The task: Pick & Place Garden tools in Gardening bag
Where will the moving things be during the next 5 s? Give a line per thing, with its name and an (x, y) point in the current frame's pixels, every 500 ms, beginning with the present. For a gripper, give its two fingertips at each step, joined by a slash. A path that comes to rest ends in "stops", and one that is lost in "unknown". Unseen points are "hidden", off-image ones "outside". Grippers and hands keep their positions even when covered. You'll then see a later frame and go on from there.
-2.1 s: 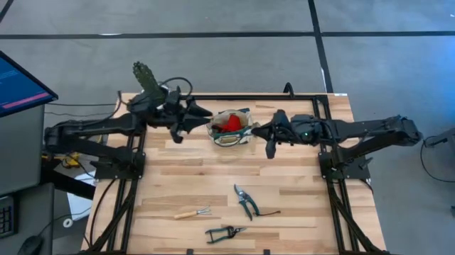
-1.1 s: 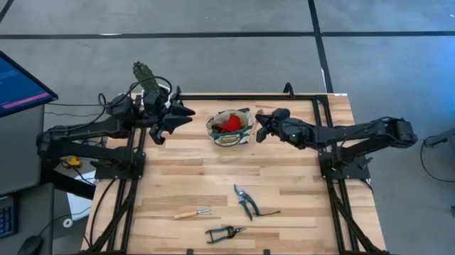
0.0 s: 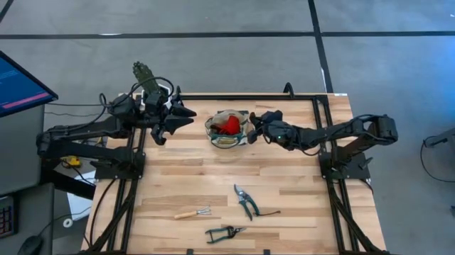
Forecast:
robot's left gripper: (196, 114)/(194, 119) (197, 114)/(194, 119) (197, 114)/(194, 119) (197, 115)/(195, 120) (198, 116)/(196, 120) (198, 116)/(196, 121) (198, 116)/(196, 121) (199, 117)/(197, 121) (200, 118)/(198, 123) (197, 128)/(195, 133) (196, 150)/(196, 151)
robot's right gripper: (250, 118)/(250, 118) (251, 120)/(251, 120) (247, 123)/(247, 123) (244, 125)/(247, 122) (248, 120)/(253, 114) (259, 121)/(260, 120) (254, 125)/(254, 125) (250, 133)/(250, 133) (253, 132)/(253, 132) (268, 135)/(268, 135) (270, 142)/(270, 142)

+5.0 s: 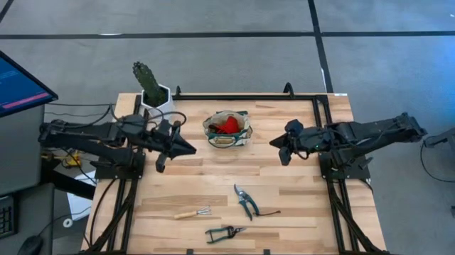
robot's left gripper: (196, 150)/(196, 151) (191, 172)/(191, 172) (196, 194)/(196, 194) (195, 197)/(195, 197) (199, 201)/(199, 201) (195, 210)/(194, 213) (193, 209)/(193, 215) (193, 210)/(193, 214) (189, 205)/(189, 205) (187, 208)/(187, 209) (187, 208)/(188, 215)
robot's right gripper: (270, 142)/(270, 142) (265, 151)/(265, 151) (263, 151)/(263, 151) (264, 159)/(264, 159) (265, 166)/(265, 166) stops

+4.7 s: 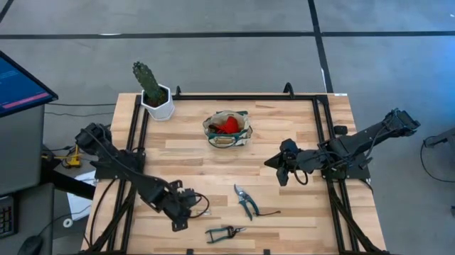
wooden-handled hand rake: (193, 213) (193, 213) (193, 213) (192, 213) (192, 212) (193, 205) (196, 189) (205, 167) (213, 146) (219, 133) (219, 133)
robot's left gripper: (187, 207)/(187, 211) (188, 209)/(190, 217) (190, 209)/(191, 218) (191, 209)/(192, 216) (191, 211)/(192, 213) (194, 208)/(195, 210) (201, 184)/(202, 186) (199, 148)/(201, 150) (210, 137)/(213, 139) (218, 132)/(221, 134) (219, 133)/(221, 135)
robot's right gripper: (265, 163)/(265, 163) (265, 163)/(265, 163) (265, 163)/(265, 163) (265, 163)/(265, 163) (265, 163)/(265, 163) (265, 163)/(265, 163) (264, 164)/(264, 164) (259, 161)/(259, 161) (254, 138)/(254, 137) (235, 135)/(237, 129) (216, 130)/(218, 124)

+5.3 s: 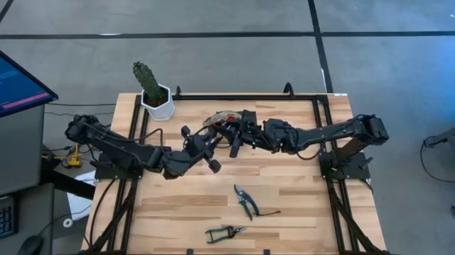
wooden-handled hand rake: (218, 132) (224, 130) (230, 128) (230, 128) (223, 133) (219, 135) (218, 136) (217, 138) (218, 138) stops
robot's left gripper: (219, 132)/(221, 134) (219, 132)/(222, 135) (214, 129)/(218, 133) (201, 123)/(205, 128) (185, 122)/(189, 127) stops
robot's right gripper: (214, 127)/(216, 124) (216, 124)/(216, 124) (221, 118)/(221, 118) (223, 123)/(223, 123) (213, 130)/(213, 130) (212, 128)/(212, 128) (211, 133)/(211, 133) (212, 138)/(212, 138) (216, 137)/(216, 137) (215, 139)/(215, 136) (221, 140)/(222, 131)

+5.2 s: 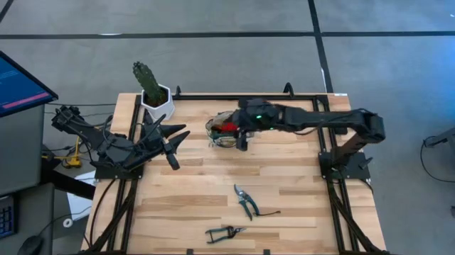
robot's left gripper: (186, 125)/(189, 130) (186, 131)/(189, 136) (185, 136)/(188, 142) (187, 136)/(188, 138) (203, 130)/(203, 130) (209, 114)/(209, 114) (217, 109)/(217, 109) stops
robot's right gripper: (223, 132)/(224, 123) (250, 127)/(250, 123) (258, 145)/(258, 145) (246, 167)/(246, 167) (235, 174)/(235, 174) (232, 168)/(232, 168) (231, 152)/(231, 152) (225, 156)/(225, 156) (229, 148)/(229, 148) (228, 160)/(228, 160) (226, 168)/(226, 168)

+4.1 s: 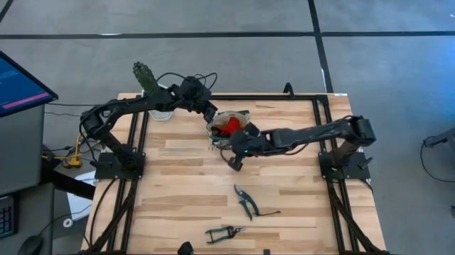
wooden-handled trowel: hidden hidden hidden (251, 126) (244, 119) (238, 112) (233, 106) stops
wooden-handled hand rake: (218, 144) (218, 144) (219, 144) (220, 144) (223, 144) (226, 145) (229, 145) (231, 146) (232, 146) (239, 145) (247, 144)
robot's left gripper: (217, 109)/(217, 109) (217, 109)/(217, 109) (217, 112)/(217, 112) (221, 128)/(221, 128) (216, 139)/(216, 139) (213, 137)/(213, 137) (199, 136)/(199, 137) (198, 139)/(198, 139) (205, 141)/(205, 141) (218, 147)/(218, 147) (227, 153)/(227, 153)
robot's right gripper: (230, 146)/(230, 146) (228, 165)/(228, 165) (226, 165)/(226, 165) (234, 149)/(234, 149) (236, 139)/(236, 139) (235, 132)/(235, 132) (238, 129)/(238, 129) (247, 121)/(247, 121) (256, 115)/(256, 115) stops

